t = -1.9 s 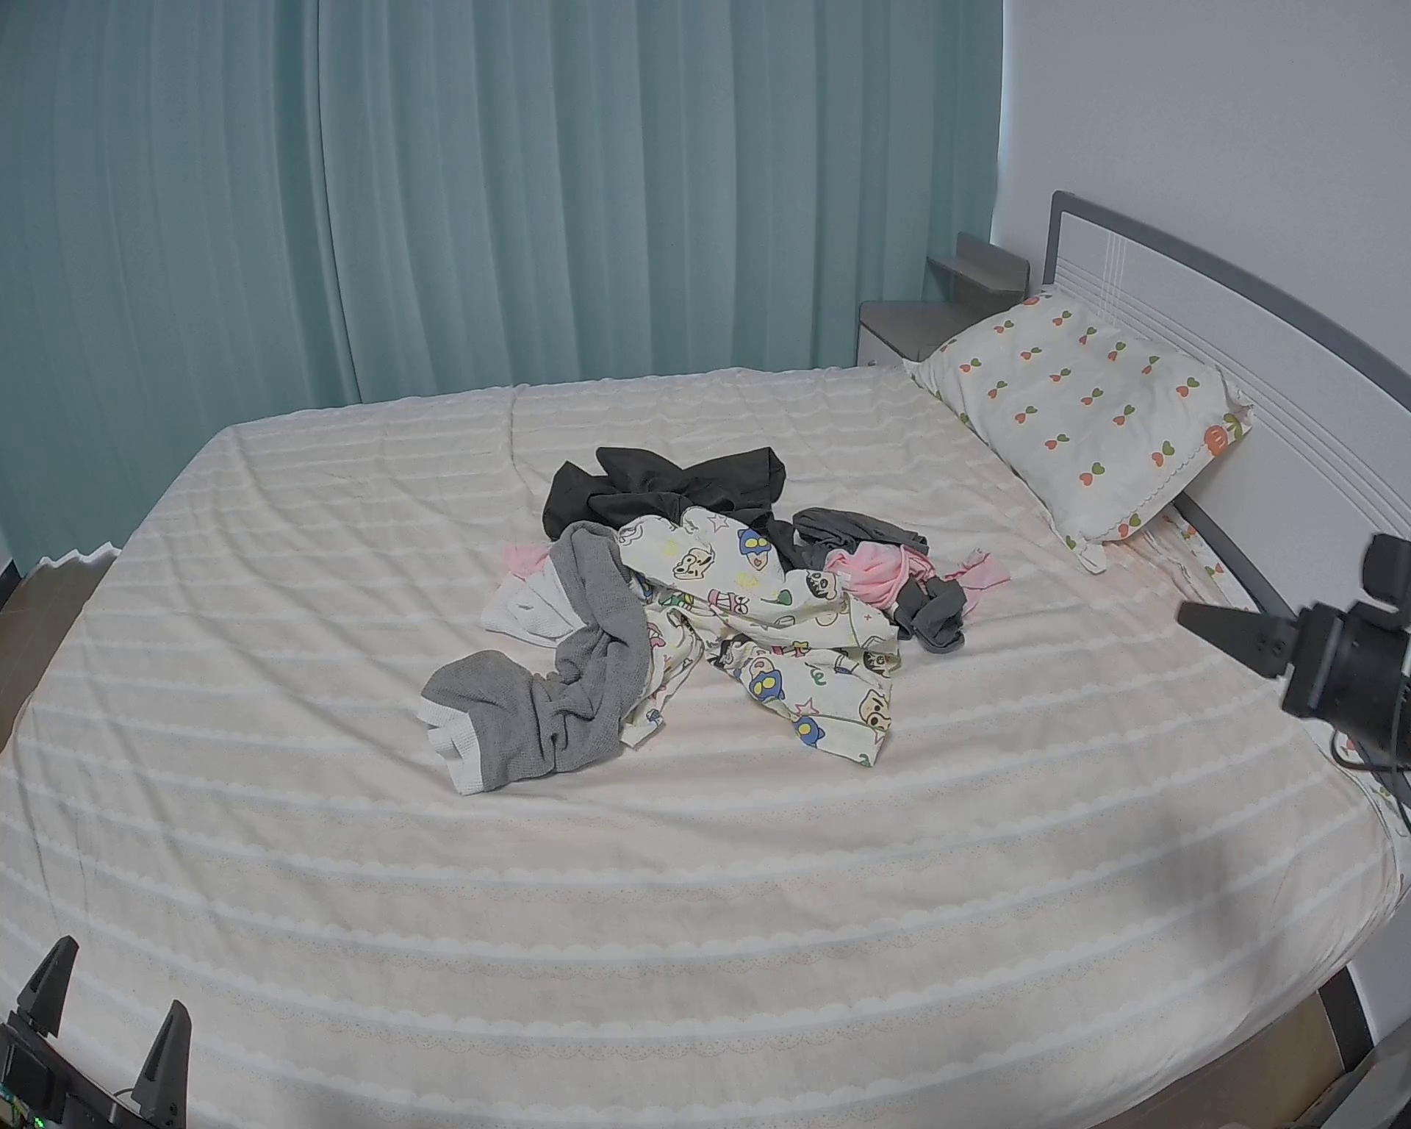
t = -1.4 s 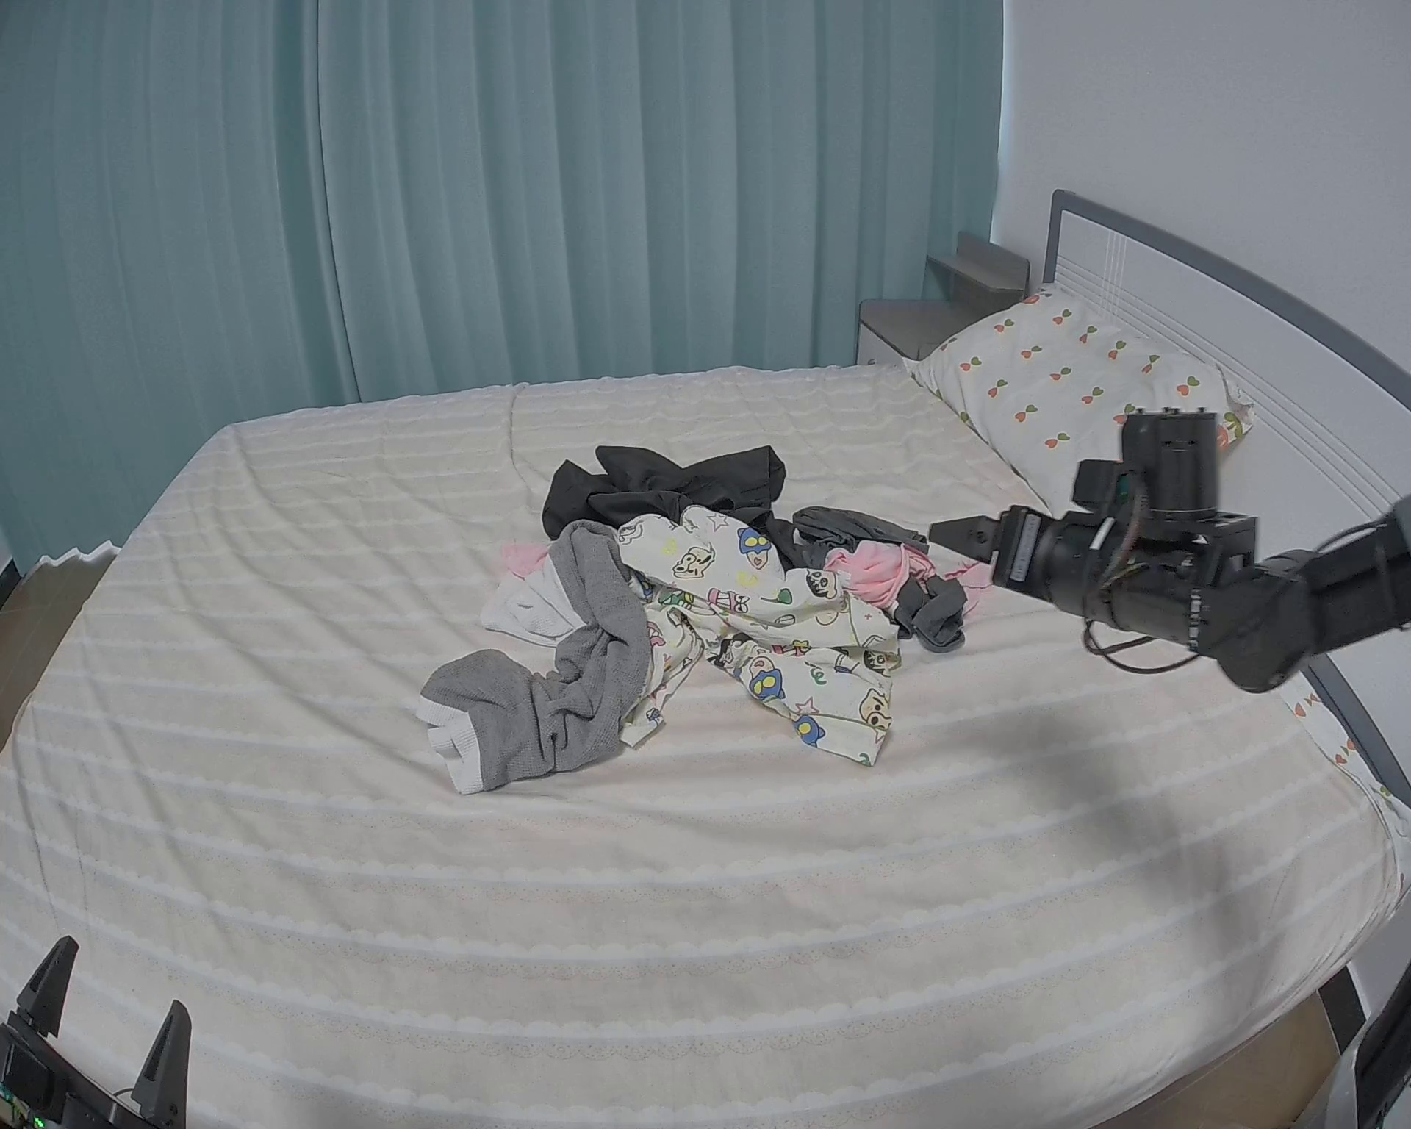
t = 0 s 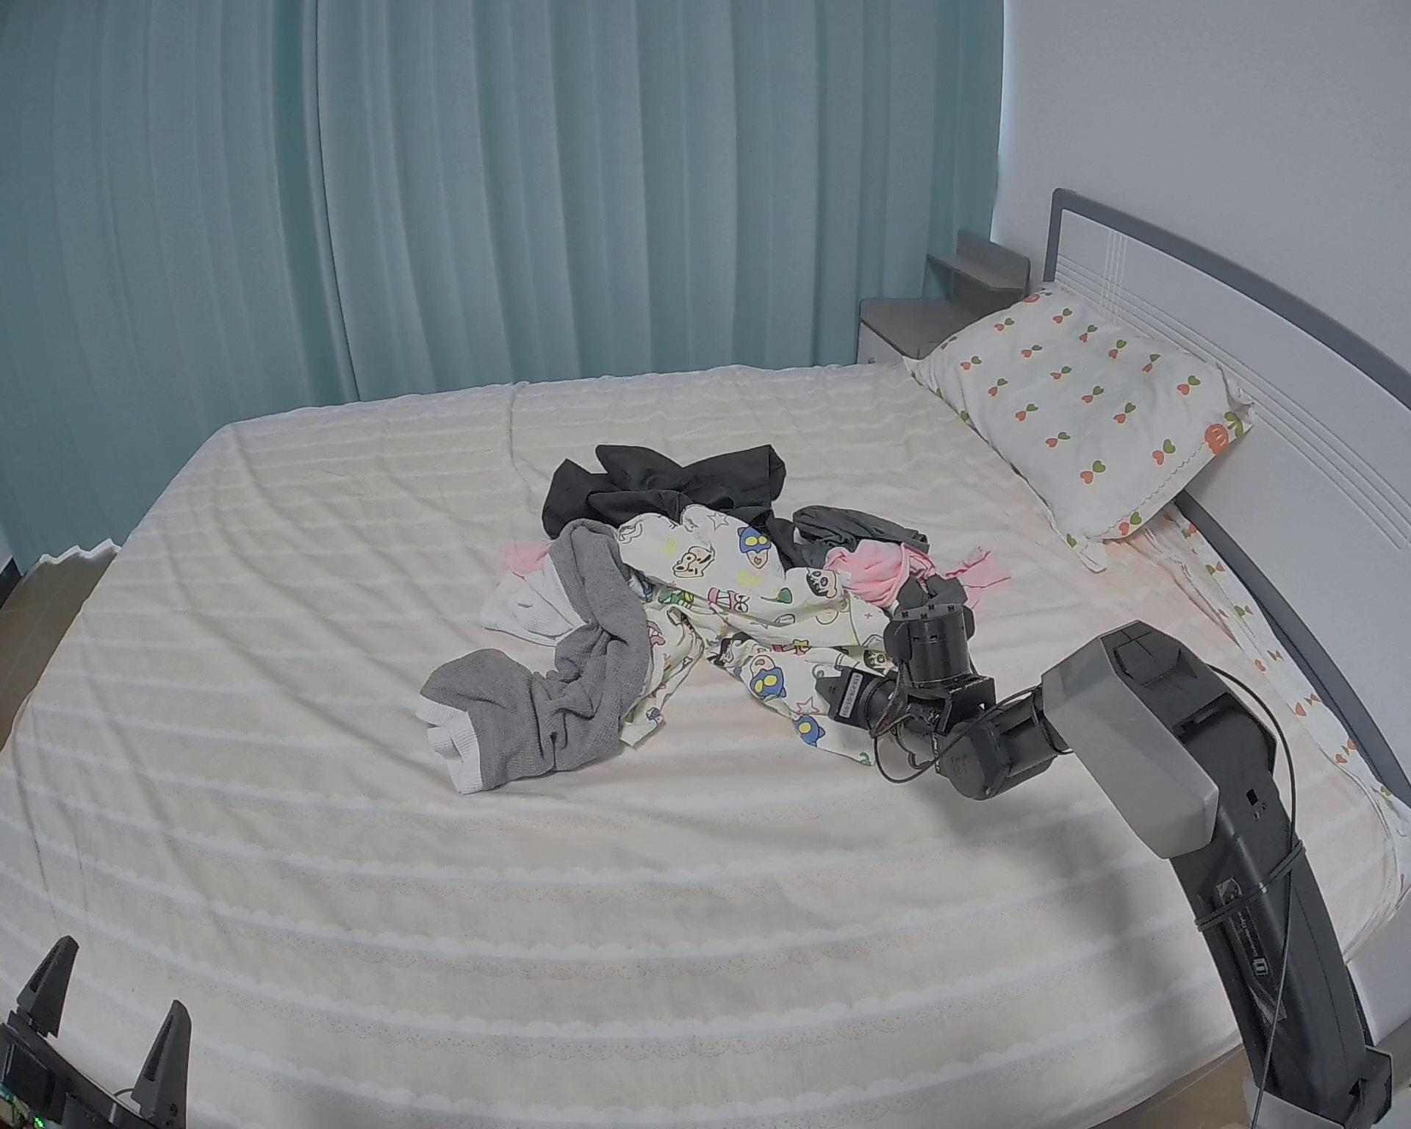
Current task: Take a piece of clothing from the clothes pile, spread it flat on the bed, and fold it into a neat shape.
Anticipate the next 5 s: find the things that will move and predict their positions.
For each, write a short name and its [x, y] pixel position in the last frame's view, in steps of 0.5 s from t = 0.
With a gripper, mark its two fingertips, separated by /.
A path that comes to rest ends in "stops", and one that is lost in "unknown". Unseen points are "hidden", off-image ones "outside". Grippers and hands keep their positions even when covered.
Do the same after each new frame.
white cartoon-print pajama shirt: [761, 628] [768, 639] [776, 651] [784, 675] [792, 699] [798, 719] [798, 719] [798, 719] [797, 722] [795, 730] [796, 740]
robot's left gripper: [76, 943]/[179, 1004] [76, 943]/[179, 1004] [76, 943]/[179, 1004] [76, 943]/[179, 1004] [76, 943]/[179, 1004] [76, 943]/[179, 1004] [76, 943]/[179, 1004] [76, 943]/[179, 1004] [76, 943]/[179, 1004] [76, 943]/[179, 1004] [47, 897]/[142, 968]
robot's right gripper: [831, 686]/[866, 696] [848, 716]/[851, 717] [882, 759]/[886, 760] [903, 828]/[906, 828] [843, 860]/[920, 862] [819, 890]/[901, 883] [802, 872]/[890, 868] [816, 870]/[824, 869] [805, 878]/[809, 878] [827, 794]/[830, 794] [860, 691]/[862, 691]

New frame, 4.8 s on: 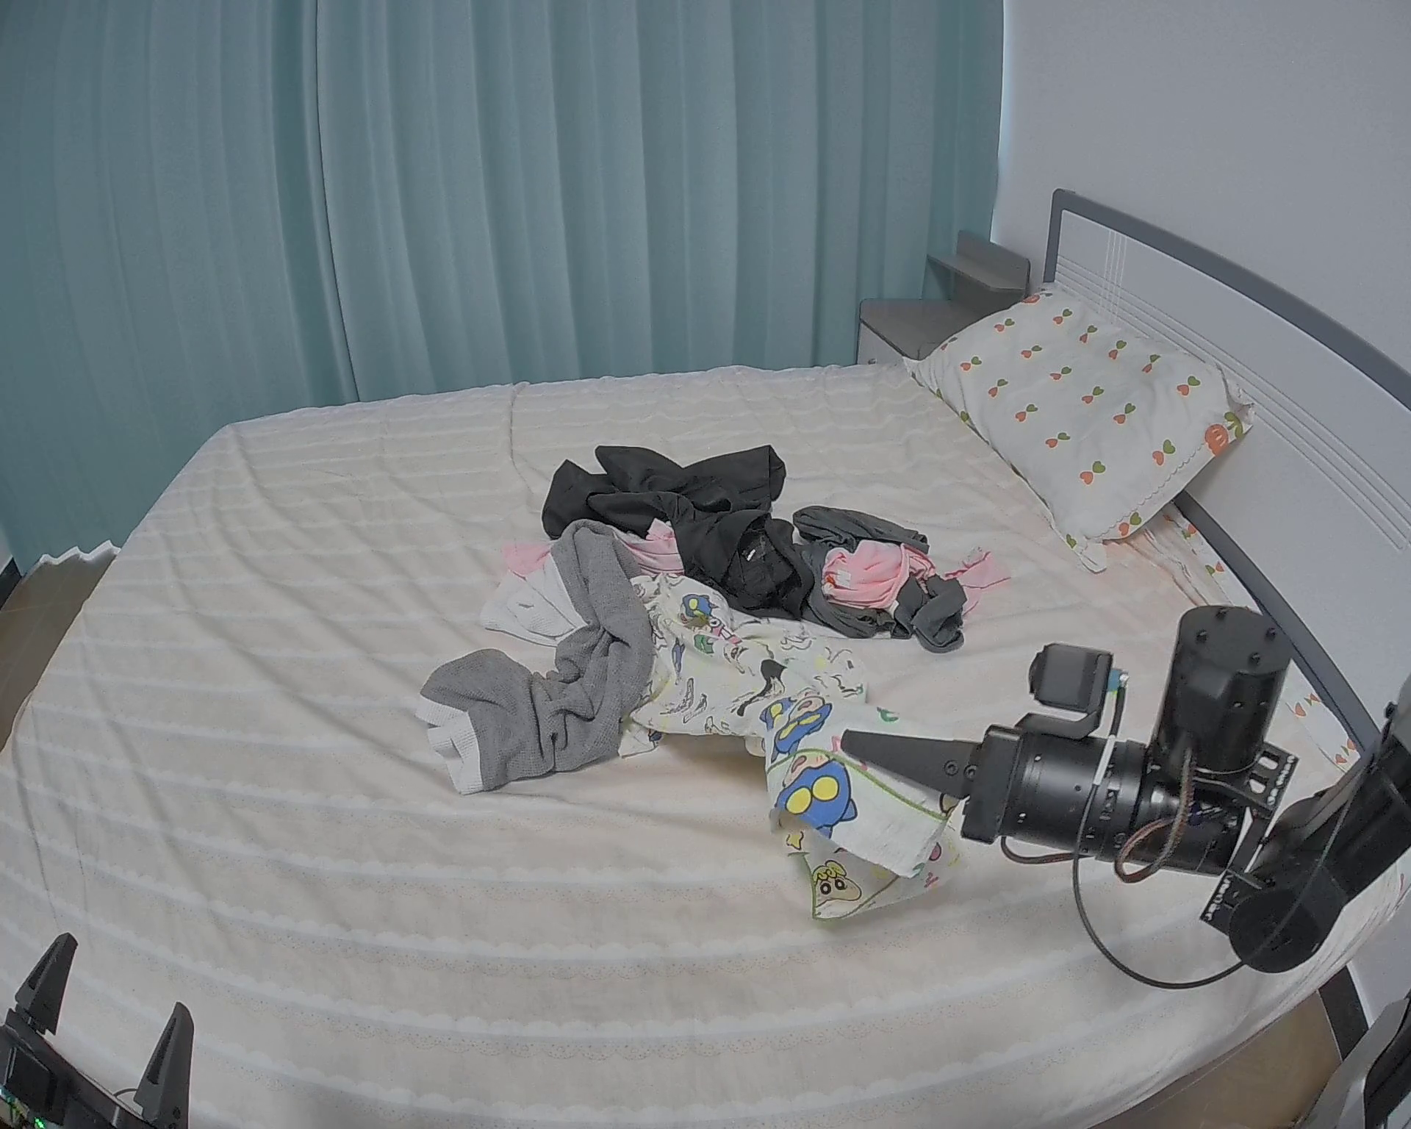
white cartoon-print pajama shirt: [794, 734] [798, 744] [795, 735] [784, 728] [772, 723] [772, 724] [823, 756] [864, 781] [838, 708] [807, 697] [784, 692]
robot's left gripper: [75, 939]/[181, 1005] [71, 798]/[159, 885] [333, 753]/[433, 832] [575, 855]/[667, 934] [629, 913]/[726, 980] [664, 916]/[732, 945] [647, 915]/[653, 916] [556, 778]/[562, 779] [489, 516]/[495, 514] [398, 459]/[403, 456] [412, 562]/[417, 559]
robot's right gripper: [852, 726]/[854, 726] [847, 628]/[849, 628] [813, 503]/[815, 505] [772, 433]/[774, 435] [746, 380]/[748, 384] [769, 387]/[771, 390] [881, 436]/[883, 439] [997, 512]/[999, 514] [1035, 318]/[1037, 322] [1067, 296]/[1069, 300] [1068, 395]/[1070, 398]

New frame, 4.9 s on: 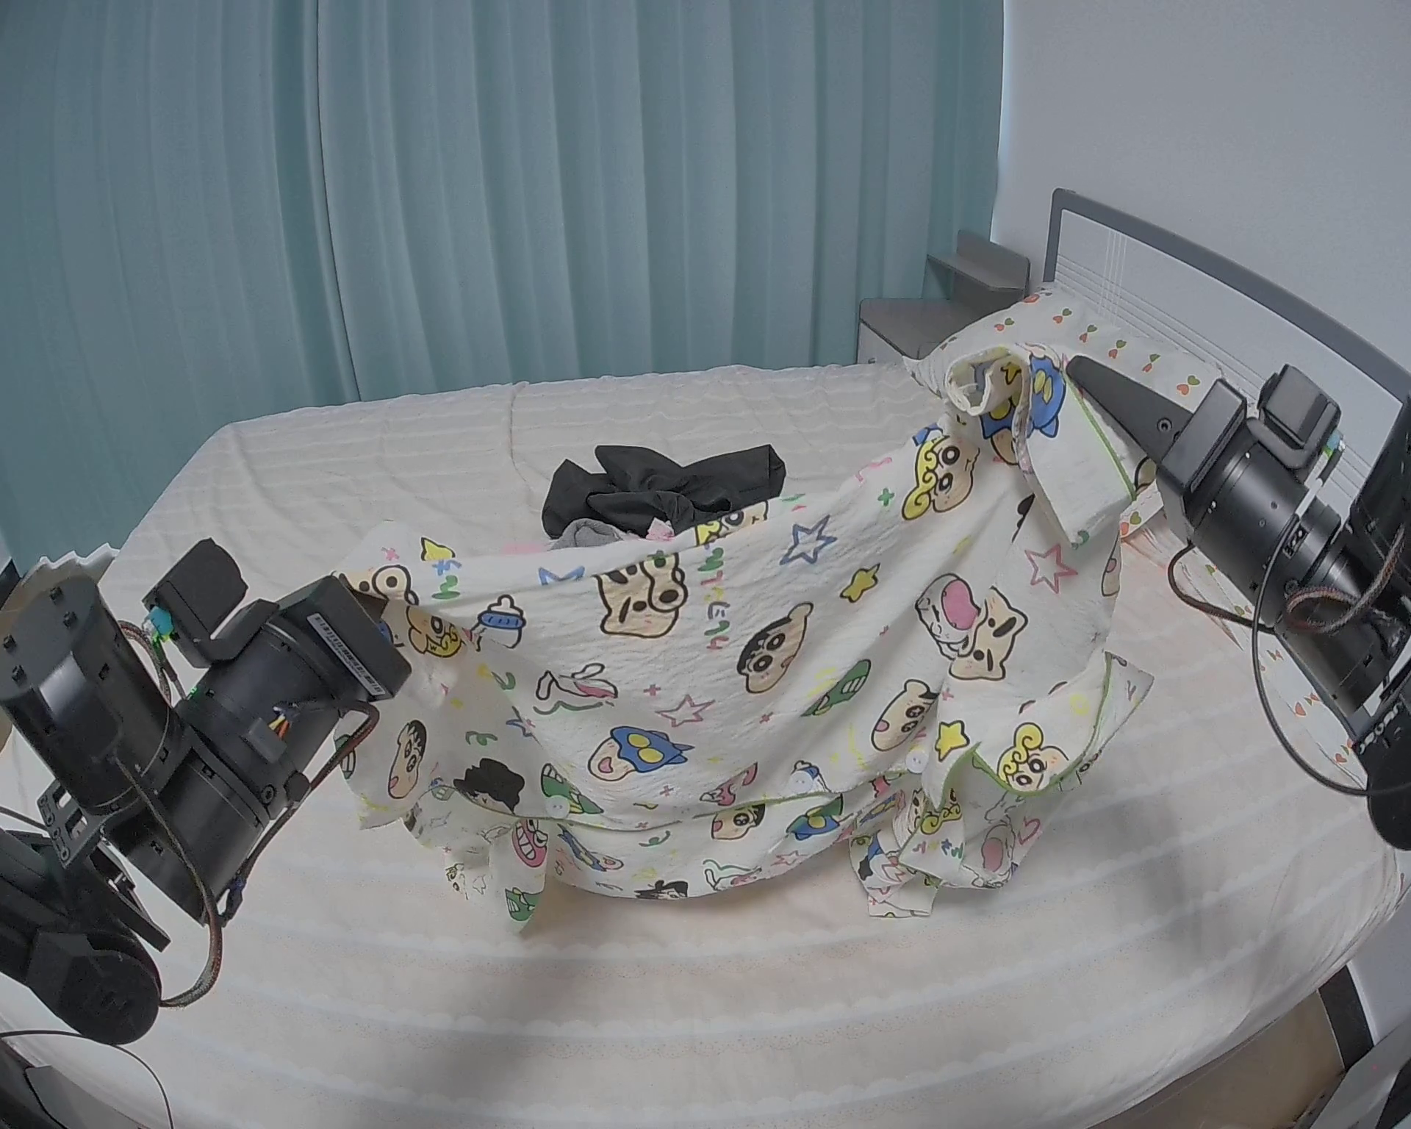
white cartoon-print pajama shirt: [783, 688] [790, 709] [798, 709] [816, 695] [829, 701] [836, 710] [843, 719] [849, 733] [851, 761] [852, 788] [857, 794]
robot's left gripper: [404, 550]/[409, 547] [456, 600]/[462, 598] [462, 608]/[467, 605] [487, 607]/[493, 605] [498, 597]/[504, 595] [516, 601]/[522, 599] [510, 596]/[517, 593] [507, 600]/[513, 598] [467, 594]/[472, 592] [431, 615]/[437, 613] [481, 644]/[488, 643]
robot's right gripper: [1073, 378]/[1075, 382] [1051, 458]/[1053, 461] [1056, 413]/[1058, 416] [1086, 375]/[1088, 379] [1124, 369]/[1125, 372] [1144, 387]/[1146, 390] [1163, 378]/[1165, 381] [1180, 405]/[1181, 408] [1243, 401]/[1242, 404] [1276, 379]/[1275, 382] [1193, 430]/[1194, 433]

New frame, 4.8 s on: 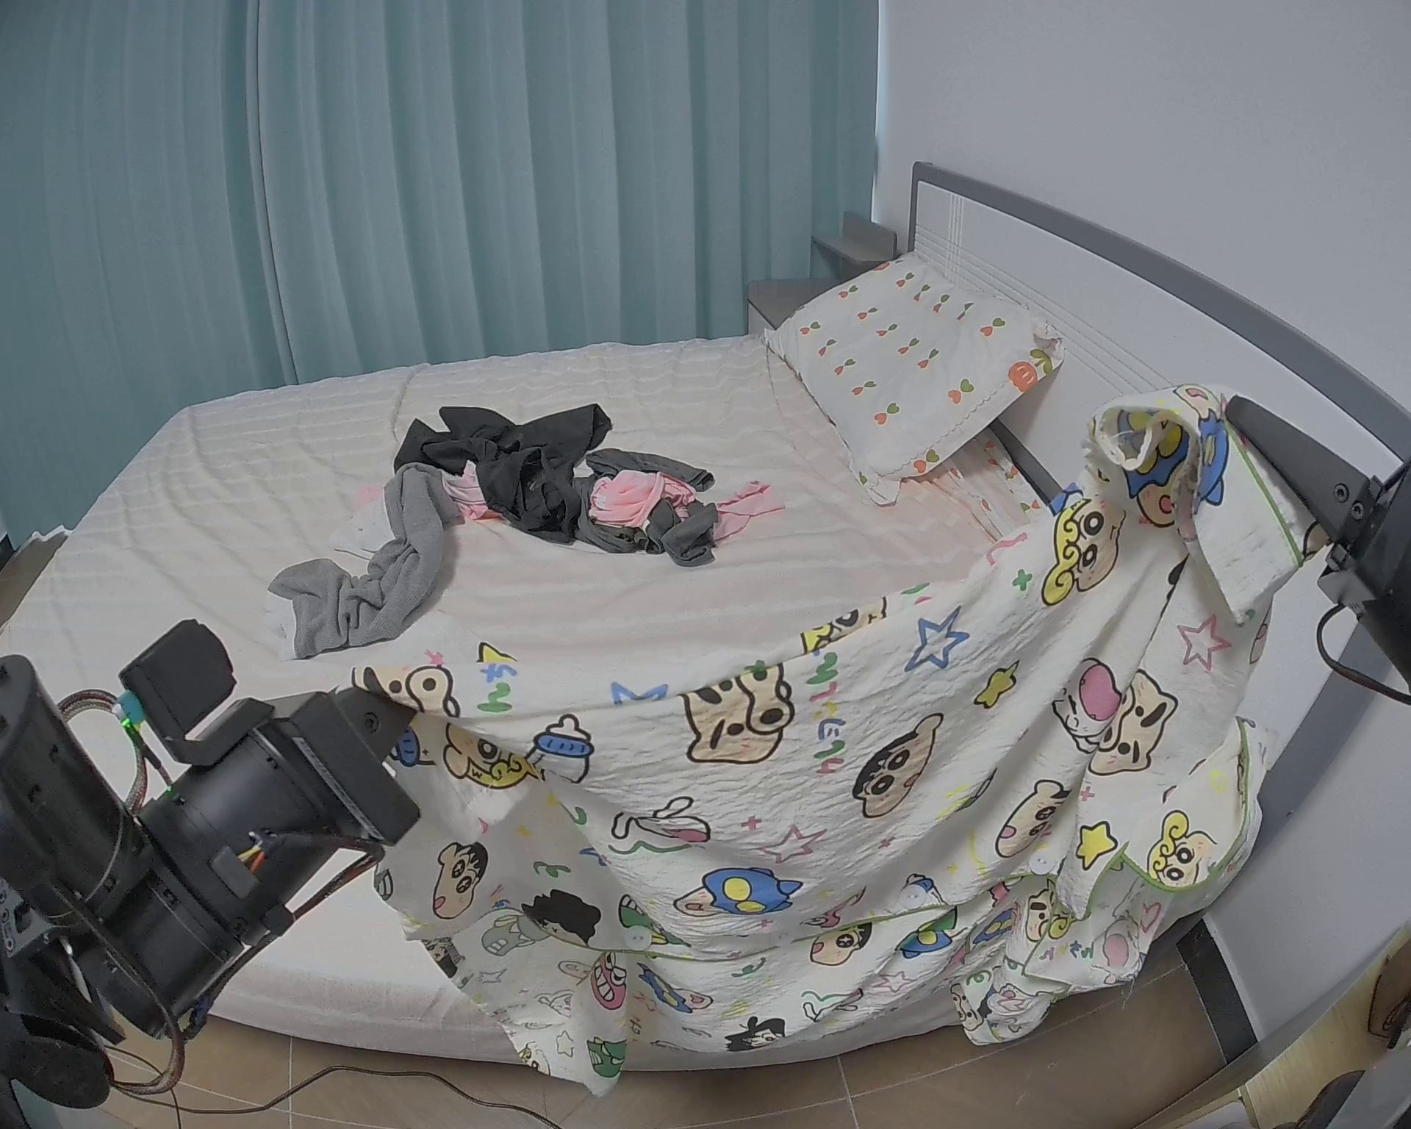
white cartoon-print pajama shirt: [853, 805] [857, 783] [839, 791] [817, 823] [811, 853] [812, 864] [816, 874] stops
robot's left gripper: [453, 640]/[459, 639] [513, 617]/[520, 615] [533, 608]/[539, 607] [583, 622]/[588, 621] [611, 645]/[616, 644] [595, 671]/[639, 658] [551, 665]/[639, 633] [506, 658]/[588, 622] [494, 669]/[576, 631] [476, 673]/[558, 628] [466, 760]/[543, 700]
robot's right gripper: [1225, 411]/[1225, 413] [1155, 424]/[1157, 427] [1096, 414]/[1098, 416] [1057, 462]/[1059, 464] [1022, 528]/[1025, 530] [995, 570]/[999, 572] [970, 554]/[1026, 591] [983, 573]/[1038, 609] [996, 536]/[1044, 589] [1022, 577]/[1069, 631] [1051, 707]/[1104, 742]

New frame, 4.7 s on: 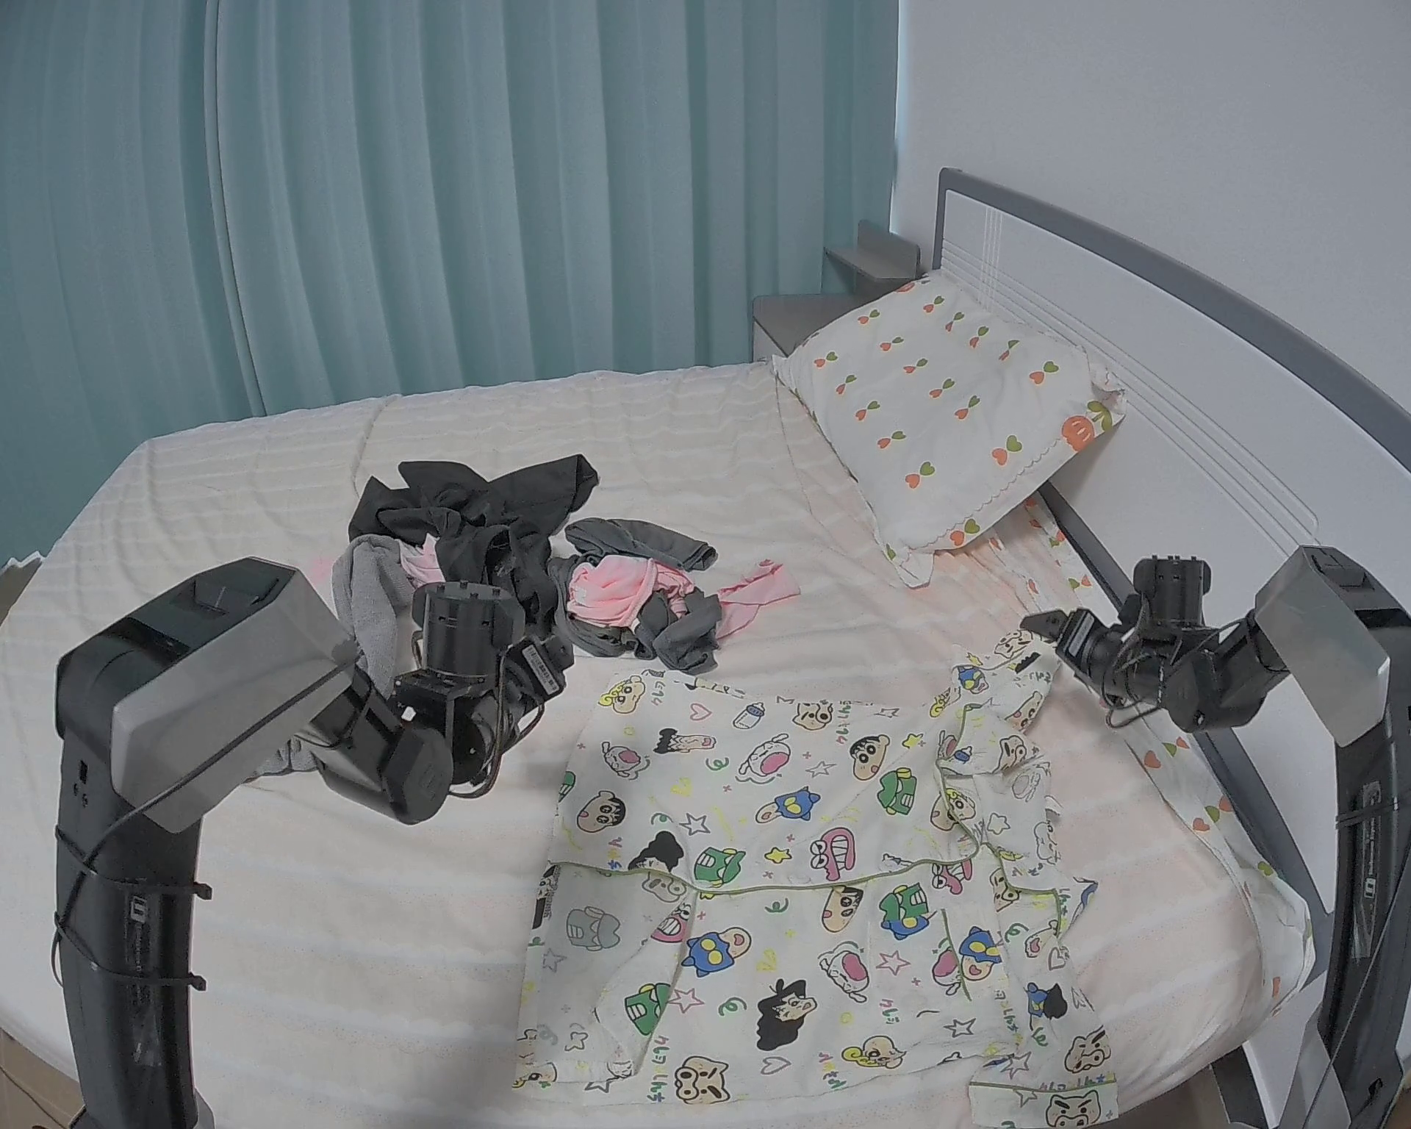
robot's left gripper: [478, 705]/[559, 655] [462, 777]/[532, 707] [465, 778]/[535, 706] [469, 780]/[539, 708] [470, 780]/[542, 710] [472, 780]/[544, 710] [473, 786]/[546, 716] [476, 788]/[549, 719] stops
robot's right gripper: [1032, 642]/[1084, 687] [1050, 733]/[1103, 763] [1023, 784]/[1078, 805] [1048, 791]/[1051, 792] [1107, 734]/[1110, 735] [1132, 741]/[1136, 741] [1100, 745]/[1165, 759] [1106, 728]/[1161, 767] [1121, 715]/[1178, 753] [1112, 751]/[1177, 774] [1093, 761]/[1159, 778]

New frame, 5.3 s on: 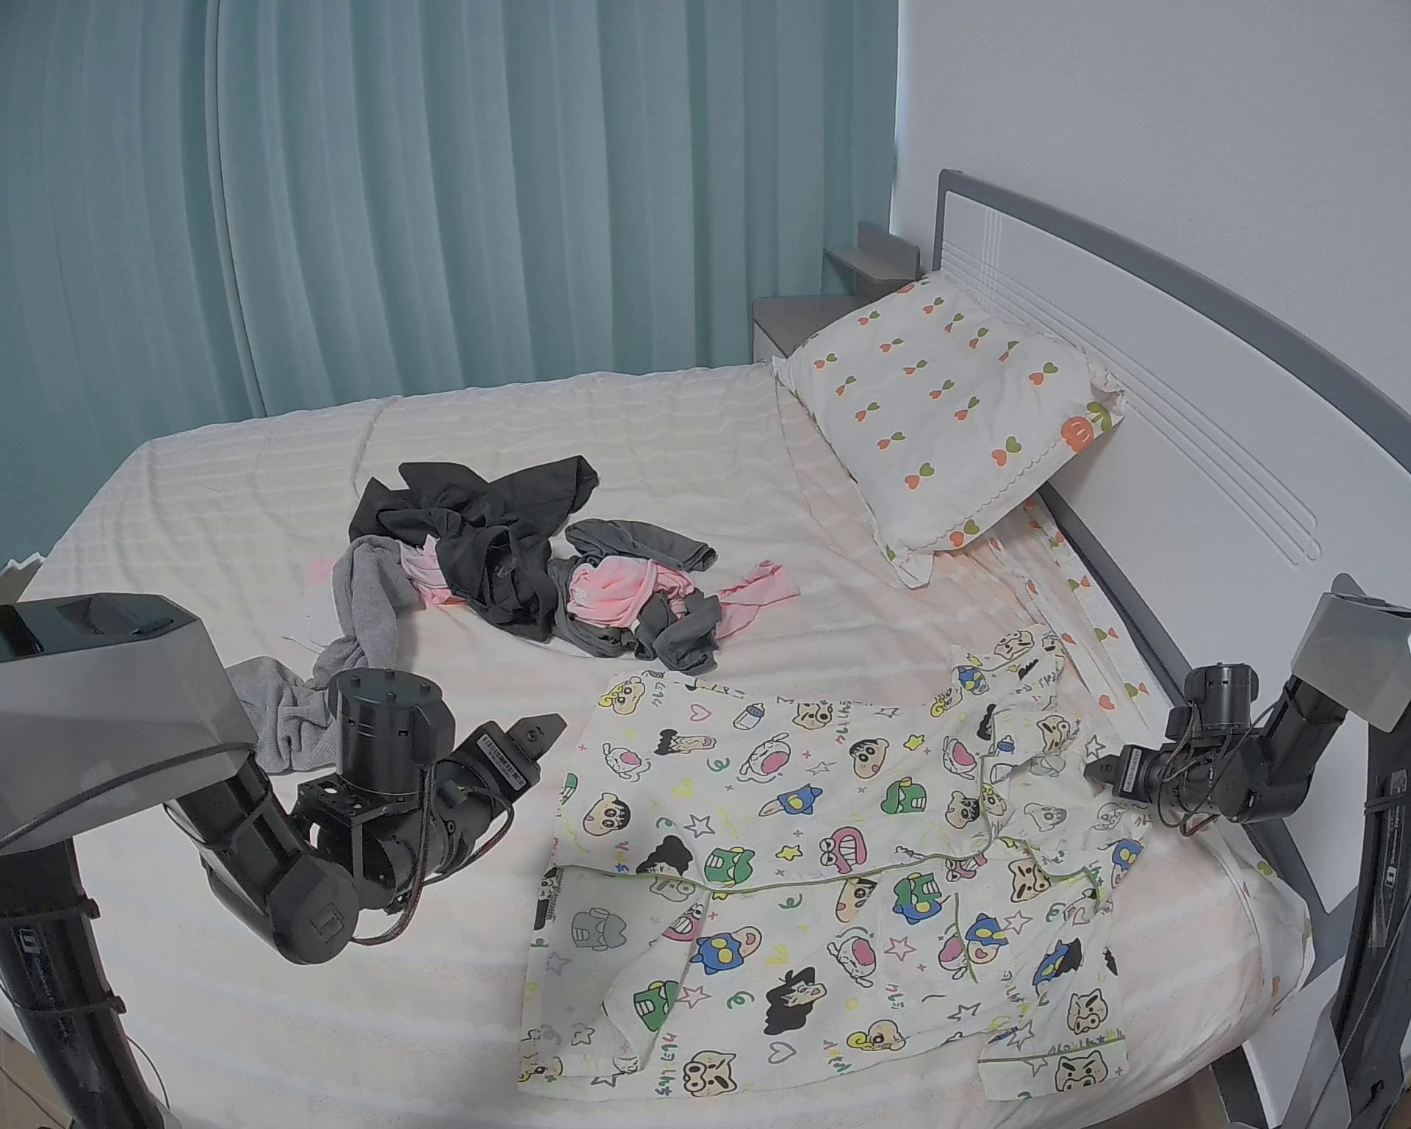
white cartoon-print pajama shirt: [831, 875] [831, 875] [850, 867] stops
robot's left gripper: [481, 794]/[556, 727] [479, 794]/[554, 727] [478, 797]/[554, 731] [547, 858]/[633, 803] [611, 945]/[715, 921] [638, 984]/[747, 971] [621, 1006]/[734, 1000] [638, 1003]/[751, 996] [677, 993]/[682, 993] [616, 955]/[621, 954] [575, 912]/[580, 911]
robot's right gripper: [1094, 771]/[1147, 785] [1126, 768]/[1130, 769] [1167, 744]/[1170, 745] [1136, 716]/[1201, 735] [1137, 714]/[1200, 747] [1097, 726]/[1165, 766] [1079, 753]/[1150, 788] [1072, 765]/[1144, 799] stops

